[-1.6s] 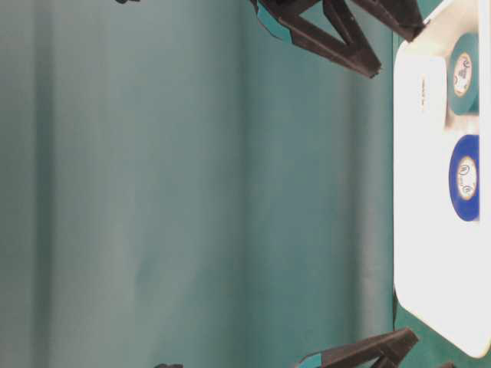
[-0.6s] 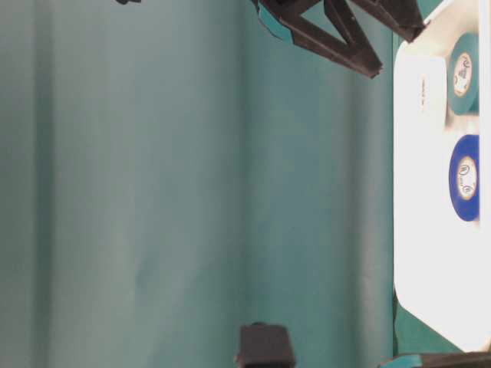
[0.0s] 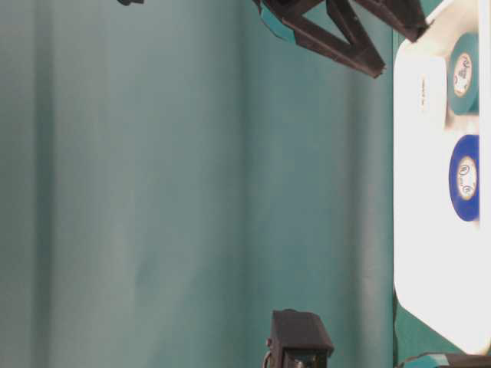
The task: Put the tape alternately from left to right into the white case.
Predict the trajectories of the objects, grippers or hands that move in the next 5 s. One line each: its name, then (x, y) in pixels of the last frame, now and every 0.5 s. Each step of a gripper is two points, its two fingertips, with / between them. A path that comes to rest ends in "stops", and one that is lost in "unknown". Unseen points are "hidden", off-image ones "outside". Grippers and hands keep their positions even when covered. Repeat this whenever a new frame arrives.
yellow tape roll: hidden hidden hidden hidden (487, 359) (472, 351) (457, 342) (428, 305) (413, 276) (409, 257) (428, 248)
robot's left gripper: outside outside outside outside outside outside (461, 357)/(465, 362) (430, 298)/(433, 298) (402, 266)/(405, 266) (403, 244)/(405, 243) (390, 246)/(412, 237)
robot's right gripper: (398, 32)/(370, 71) (413, 33)/(382, 71) (410, 36)/(380, 74) (409, 37)/(380, 73) (410, 36)/(381, 73) (409, 37)/(380, 73) (404, 41)/(376, 76) (405, 40)/(377, 76) (404, 41)/(377, 76) (407, 41)/(379, 76) (411, 40)/(382, 76)

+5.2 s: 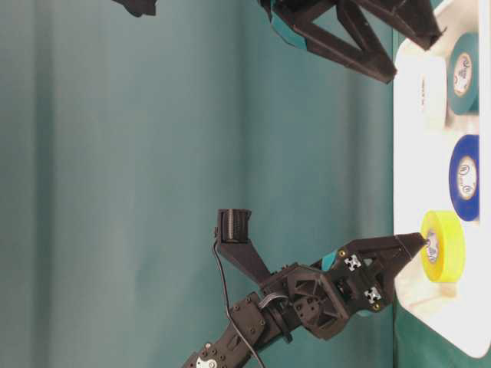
robot's left gripper: (389, 246)/(412, 235) (374, 247)/(398, 241) (386, 257)/(419, 267) (395, 269)/(437, 298) (421, 293)/(476, 343) (426, 297)/(482, 349) (426, 297)/(482, 349) (427, 298)/(484, 351) (428, 299)/(484, 352) (425, 295)/(480, 345) (431, 300)/(487, 352)
robot's right gripper: (411, 40)/(382, 76) (411, 41)/(382, 76) (411, 40)/(382, 76) (411, 40)/(382, 76) (424, 40)/(393, 76) (426, 38)/(394, 75) outside/(422, 11) outside outside outside outside

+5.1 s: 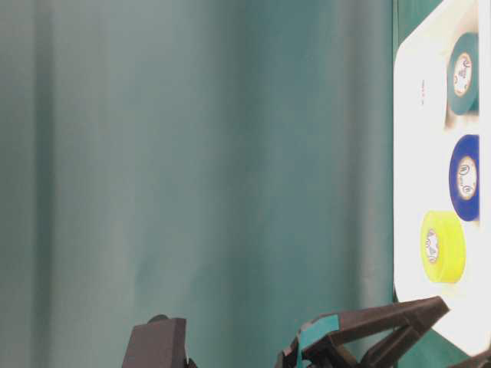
red tape roll: hidden hidden hidden hidden hidden (467, 46) (439, 98) (422, 128) (423, 143) (434, 151) (440, 156)
robot's left gripper: (431, 300)/(487, 352) (431, 301)/(489, 353) (432, 301)/(489, 354) (432, 301)/(489, 354) (435, 303)/outside (437, 306)/outside (438, 306)/outside (435, 303)/outside stops
robot's right gripper: outside outside outside outside outside (443, 62)/(430, 68) (413, 117)/(402, 116) (397, 136)/(386, 134) (390, 156)/(380, 152) (400, 159)/(375, 151) (393, 154)/(364, 149)

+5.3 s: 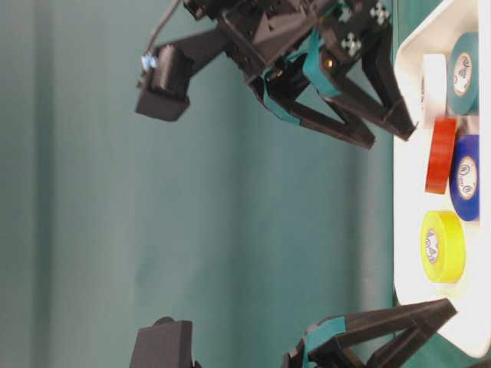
robot's left gripper: (437, 302)/outside (438, 303)/outside (438, 303)/outside (470, 330)/outside outside outside outside outside outside outside (484, 295)/(488, 298)
robot's right gripper: (396, 137)/(362, 143) (453, 100)/(401, 130) outside/(440, 90) stops

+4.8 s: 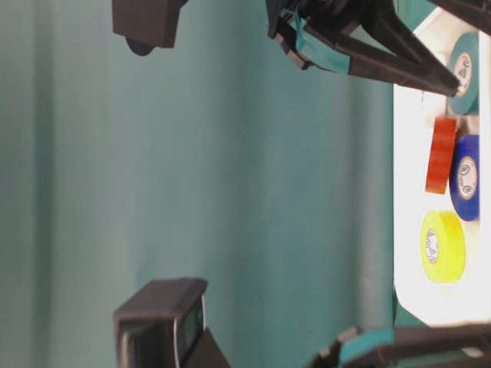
black tape roll: hidden hidden hidden (425, 258) (438, 253) (451, 249) (458, 247) stops
robot's left gripper: outside (433, 268)/(436, 269) (397, 261)/(399, 261) (387, 254)/(392, 253) (383, 264)/(402, 263) (400, 267)/(427, 279) (450, 291)/outside (456, 295)/outside (432, 329)/outside (395, 350)/outside outside
robot's right gripper: outside/(439, 90) outside/(439, 91) outside/(439, 90) outside/(441, 90) outside/(441, 89) outside/(440, 90) outside/(441, 89) outside/(441, 89) (461, 18)/(408, 71) (416, 1)/(379, 46) outside/(368, 13)

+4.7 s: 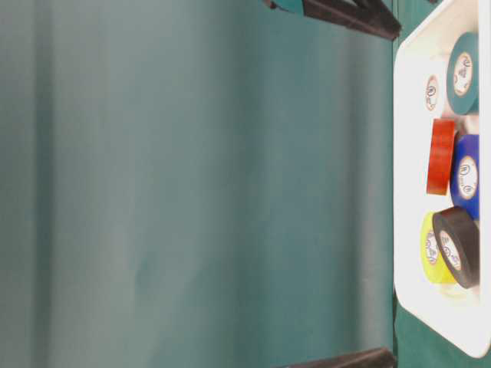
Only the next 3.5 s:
robot's left gripper: (385, 357)/outside outside outside outside outside outside outside outside
robot's right gripper: outside/(385, 35) outside outside outside outside outside outside outside

